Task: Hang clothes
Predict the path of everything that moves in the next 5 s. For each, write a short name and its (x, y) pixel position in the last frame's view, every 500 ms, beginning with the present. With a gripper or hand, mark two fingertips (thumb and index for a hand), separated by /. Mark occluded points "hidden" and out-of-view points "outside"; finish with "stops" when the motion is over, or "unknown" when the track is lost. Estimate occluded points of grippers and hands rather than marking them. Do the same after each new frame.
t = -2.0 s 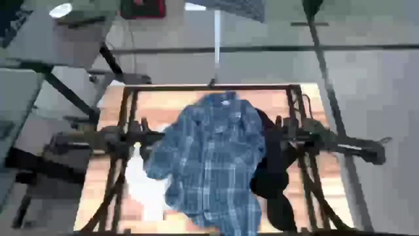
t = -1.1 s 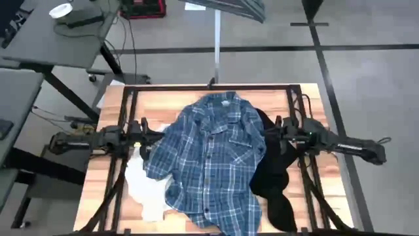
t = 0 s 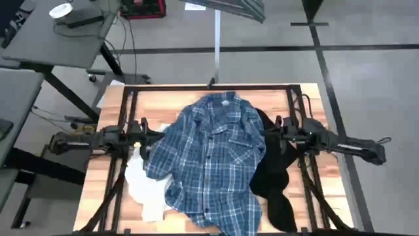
hand on the left: outside outside outside outside outside outside outside (139, 179)/(124, 162) (141, 168)/(125, 147) (141, 167)/(126, 146) (141, 171)/(127, 150)
robot's left gripper: (165, 136)/(165, 136) (165, 136)/(165, 136) (165, 133)/(165, 133) (146, 97)/(146, 97) (149, 63)/(149, 63) (150, 19)/(150, 19) (160, 5)/(161, 5) outside outside stops
robot's right gripper: (259, 134)/(259, 134) (259, 134)/(259, 134) (259, 134)/(259, 134) (259, 134)/(259, 134) (259, 131)/(259, 131) (265, 120)/(265, 120) (283, 103)/(283, 103) (276, 103)/(276, 103) (275, 104)/(275, 104) (274, 104)/(274, 104) (279, 99)/(279, 99)

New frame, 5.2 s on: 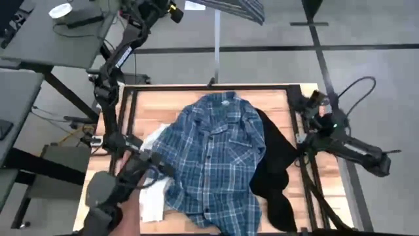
gray clothes hanger: (221, 4) (221, 4) (221, 4) (221, 4) (220, 5) (220, 5) (219, 4) (219, 4) (220, 4) (223, 3) (212, 15)
hand on the left: (141, 173)/(128, 152) (128, 207)/(115, 194) outside outside outside outside outside outside outside outside outside
hand on the right: outside outside (305, 213)/(316, 206) (296, 203)/(308, 197) (291, 200)/(302, 193) (288, 200)/(300, 194) (285, 199)/(297, 193) (281, 197)/(293, 192) (287, 198)/(296, 193) (299, 201)/(307, 196) outside
robot's left gripper: outside outside (158, 13)/(163, 18) (158, 16)/(163, 21) stops
robot's right gripper: (287, 88)/(287, 88) (271, 23)/(271, 23) (259, 18)/(263, 15) (256, 22)/(262, 16) (250, 23)/(255, 18) (248, 23)/(251, 20) (246, 25)/(250, 21) (242, 22)/(245, 18) (243, 23)/(244, 22) (255, 15)/(255, 14) (254, 34)/(254, 33)

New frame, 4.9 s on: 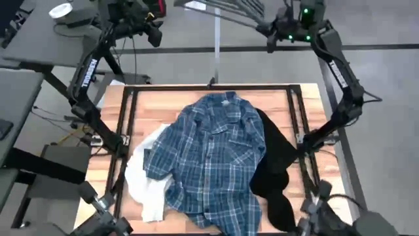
gray clothes hanger: (216, 7) (197, 50) (196, 74) (195, 98) (194, 113) stops
hand on the right: outside outside outside outside outside outside (309, 201)/(320, 193) (301, 195)/(313, 189) (298, 193)/(310, 188) (296, 193)/(306, 188) outside
robot's left gripper: (159, 17)/(163, 22) (157, 13)/(162, 18) (160, 20)/(164, 26) (160, 21)/(164, 27) (160, 23)/(164, 29) (154, 17)/(159, 22) (159, 27)/(164, 32) stops
robot's right gripper: (256, 28)/(257, 28) (235, 64)/(235, 64) (219, 100)/(220, 99) (221, 103)/(222, 102) (232, 79)/(233, 75) (258, 21)/(261, 16) (260, 13)/(264, 9) (255, 19)/(259, 14) (253, 21)/(256, 16) (253, 20)/(254, 19) (257, 16)/(258, 15)

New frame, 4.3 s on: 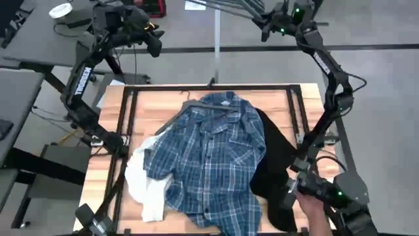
gray clothes hanger: (219, 3) (221, 5) (222, 7) (224, 9) (220, 20) (215, 31) (207, 48) (183, 82) (191, 115) stops
gray clothes hanger: (225, 1) (225, 1) (225, 1) (225, 1) (221, 2) (218, 4) stops
gray clothes hanger: (226, 1) (226, 1) (226, 1) (226, 1) (222, 1) (219, 2) stops
robot's right gripper: (252, 19)/(255, 16) (256, 19)/(256, 18) (262, 12)/(263, 11) (266, 25)/(267, 24) (265, 36)/(266, 35) (266, 22)/(266, 21) (253, 34)/(253, 33) (223, 67)/(223, 66) (219, 99)/(220, 99) (236, 95)/(236, 94) (259, 42)/(260, 37)

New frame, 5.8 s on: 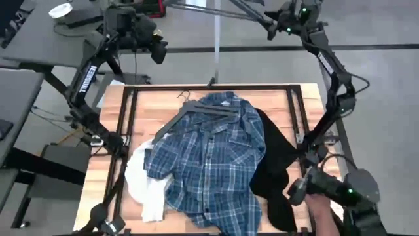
gray clothes hanger: (216, 5) (216, 4) (214, 4) (211, 6) (214, 4) (216, 4) (211, 10) (204, 26) (191, 79) (174, 120) (167, 136)
hand on the right: (305, 197)/(318, 191) (303, 199)/(315, 193) (299, 202)/(311, 195) (292, 203)/(304, 197) (288, 202)/(299, 197) (288, 199)/(298, 195) outside outside outside outside outside
robot's left gripper: (163, 38)/(167, 43) (163, 39)/(167, 43) (163, 39)/(167, 43) (163, 38)/(167, 43) (163, 40)/(167, 44) (163, 40)/(167, 44) (163, 40)/(167, 44) (156, 31)/(160, 36) (154, 29)/(159, 34) (150, 58)/(155, 62) (141, 63)/(147, 66)
robot's right gripper: (258, 20)/(263, 13) (259, 17)/(265, 11) (254, 22)/(260, 16) (248, 27)/(253, 21) (245, 25)/(249, 20) (247, 22)/(248, 22) (252, 14)/(252, 13) (253, 32)/(253, 31) (232, 77)/(232, 77) (211, 110)/(211, 109) (192, 126)/(192, 125)

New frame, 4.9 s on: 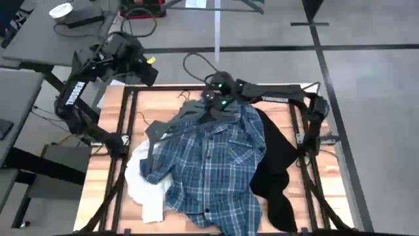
gray clothes hanger: (194, 113) (192, 114) (192, 114) (192, 114) (192, 114) (190, 114) (184, 113) (179, 112) (174, 108) (169, 102) (167, 100)
gray clothes hanger: (192, 119) (190, 120) (190, 120) (190, 120) (190, 120) (188, 120) (183, 119) (179, 118) (175, 116) (172, 114) (172, 113)
gray clothes hanger: (166, 136) (171, 134) (170, 134) (170, 134) (169, 134) (168, 133) (166, 131) (164, 130) (164, 129) (163, 127) (163, 125)
robot's left gripper: (141, 63)/(147, 66) (146, 67)/(150, 72) (168, 75)/(172, 80) (205, 103)/(207, 106) (208, 118)/(210, 121) (199, 114)/(201, 117) (184, 113)/(186, 116) (177, 107)/(180, 111) (180, 109)/(183, 112) (165, 107)/(168, 110) (176, 94)/(179, 98)
robot's right gripper: (197, 124)/(196, 123) (197, 114)/(196, 111) (225, 80)/(222, 76) (233, 96)/(234, 91) (229, 118)/(233, 114) (235, 129)/(240, 124) (251, 142)/(256, 137) (257, 145)/(262, 139) (254, 143)/(258, 138) (254, 143)/(258, 138) (248, 138)/(253, 132)

